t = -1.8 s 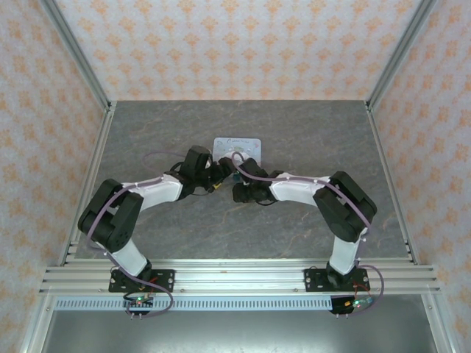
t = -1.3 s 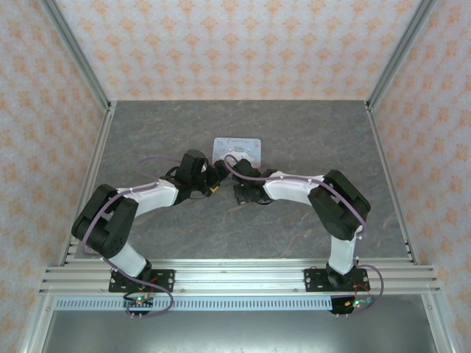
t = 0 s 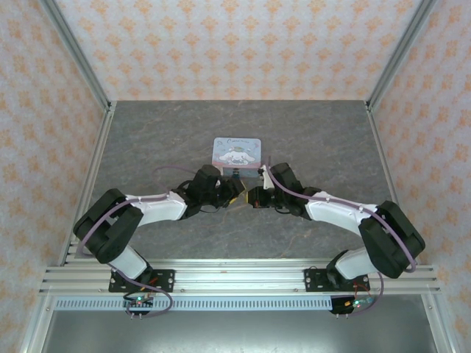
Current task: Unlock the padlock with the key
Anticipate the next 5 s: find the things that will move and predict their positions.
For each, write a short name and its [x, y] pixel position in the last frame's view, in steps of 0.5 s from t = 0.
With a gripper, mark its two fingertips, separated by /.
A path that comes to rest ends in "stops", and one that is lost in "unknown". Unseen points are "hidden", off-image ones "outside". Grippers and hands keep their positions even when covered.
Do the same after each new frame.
small silver key: [242, 201] [242, 200] [244, 196] [248, 189] [250, 182] [250, 179] [251, 179] hidden hidden hidden hidden
robot's left gripper: [238, 195]/[244, 189] [241, 192]/[244, 189] [244, 187]/[244, 187] [247, 182]/[247, 182] [250, 169]/[250, 169] [250, 168]/[250, 168] [248, 172]/[255, 163] [246, 183]/[253, 169] [250, 183]/[254, 173] [252, 183]/[255, 176] [254, 178]/[254, 178]
robot's right gripper: [248, 197]/[248, 197] [247, 197]/[247, 197] [247, 197]/[247, 197] [255, 183]/[262, 187] [250, 174]/[254, 178] [250, 174]/[251, 175] [253, 178]/[253, 178] stops

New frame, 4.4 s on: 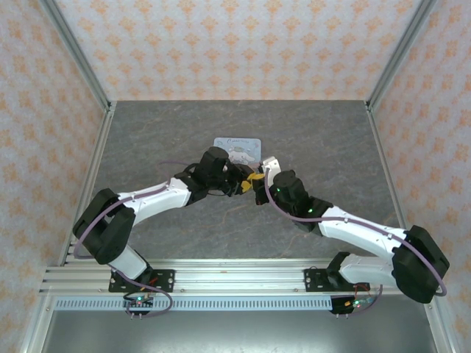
robot's left gripper: [252, 183]/[255, 176] [254, 178]/[254, 178] [248, 172]/[248, 172] [243, 154]/[243, 154] [246, 150]/[246, 150] stops
robot's right gripper: [254, 177]/[254, 177] [254, 178]/[254, 178] [267, 160]/[281, 162] [259, 160]/[264, 168] [254, 154]/[255, 161] [250, 154]/[250, 159] [249, 157]/[249, 158] [256, 152]/[257, 158] [250, 153]/[251, 157] [249, 154]/[250, 157] [249, 157]/[249, 159]

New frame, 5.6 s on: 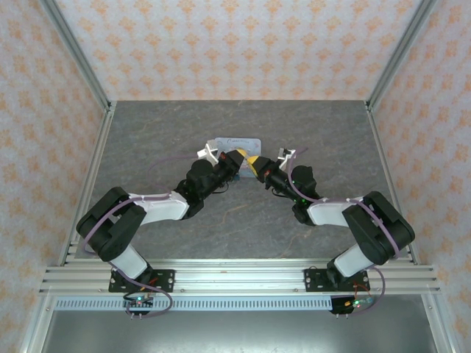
small silver key: [246, 159] [245, 155] [244, 151] [242, 150] stops
robot's left gripper: [245, 153]/[245, 153] [225, 161]/[237, 150] [216, 181]/[235, 179] [225, 186]/[239, 187] [230, 176]/[244, 177] [237, 173]/[249, 173] [238, 171]/[247, 167] [240, 171]/[246, 166] [241, 173]/[245, 168] [239, 172]/[243, 167] [240, 171]/[242, 169]
robot's right gripper: [249, 159]/[249, 159] [257, 155]/[257, 155] [247, 144]/[247, 144] [246, 147]/[246, 147] stops

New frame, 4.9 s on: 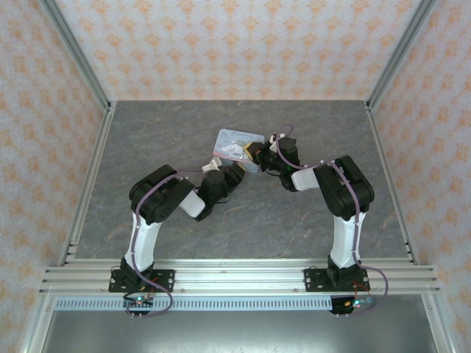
light blue cartoon tin box: [239, 151] [238, 150] [236, 158] [233, 165] [233, 168] stops
small silver key: [241, 149] [241, 152] [246, 177] [250, 197] [247, 192] [245, 189] stops
robot's left gripper: [240, 171]/[243, 168] [239, 170]/[240, 169] [235, 179]/[236, 178] [237, 178]/[238, 177] [235, 184]/[236, 183] [237, 184]/[237, 183] stops
robot's right gripper: [245, 148]/[245, 148] [247, 152]/[247, 152] [252, 188]/[252, 188] [254, 197]/[254, 197] [252, 192]/[252, 192] [249, 187]/[249, 187] stops

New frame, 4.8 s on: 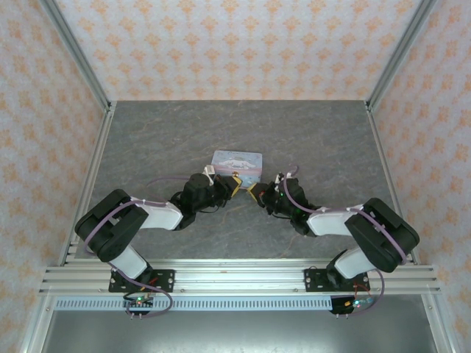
light blue cartoon tin box: [236, 169] [236, 168] [235, 167] [235, 167] [235, 166] [235, 166] [233, 165] [242, 168] [245, 169] stops
small silver key: [245, 189] [243, 186] [241, 185] [242, 181] [243, 177] [242, 177] hidden hidden hidden hidden hidden
robot's left gripper: [239, 183]/[240, 182] [239, 183]/[240, 183] [239, 182]/[239, 181] [239, 178]/[239, 177] [241, 178]/[241, 177] [241, 178]/[241, 177] [239, 179]/[240, 179] [242, 187]/[243, 187] [244, 190]/[244, 189] stops
robot's right gripper: [250, 188]/[250, 188] [248, 184]/[248, 184] [246, 183]/[246, 183] [246, 179]/[246, 179] [249, 174]/[249, 174] [245, 176]/[245, 176] [243, 175]/[243, 178] [253, 176]/[259, 186] [250, 194]/[259, 193] [249, 201]/[258, 197] [250, 193]/[253, 192]

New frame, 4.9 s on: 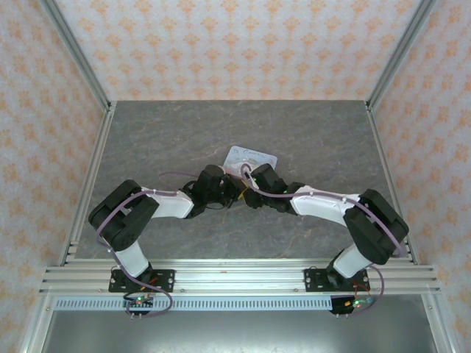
light blue cartoon tin box: [249, 169] [248, 170] [248, 171] [246, 164] [245, 158] [244, 156] [244, 155] [247, 154] [245, 149] [242, 150] [242, 154]
small blue padlock: hidden hidden hidden hidden [250, 173] [250, 173] [249, 172] [254, 170] [263, 157] hidden [275, 177]
small silver key: hidden hidden hidden hidden [247, 182] hidden [245, 188] hidden hidden hidden [272, 183]
robot's left gripper: [247, 189]/[247, 188] [246, 188]/[247, 187] [239, 201]/[246, 191] [224, 184]/[238, 173] [214, 161]/[232, 155] [209, 161]/[228, 157] [209, 163]/[228, 159] [214, 162]/[233, 160] [217, 160]/[234, 158] [217, 163]/[236, 161] [191, 150]/[218, 145]
robot's right gripper: [248, 195]/[254, 193] [245, 196]/[258, 192] [245, 201]/[257, 203] [251, 164]/[262, 170] [252, 181]/[261, 185] [243, 177]/[250, 179] [248, 179]/[248, 179] [253, 177]/[253, 177] [260, 161]/[260, 161] [273, 173]/[273, 173] [292, 163]/[308, 178]

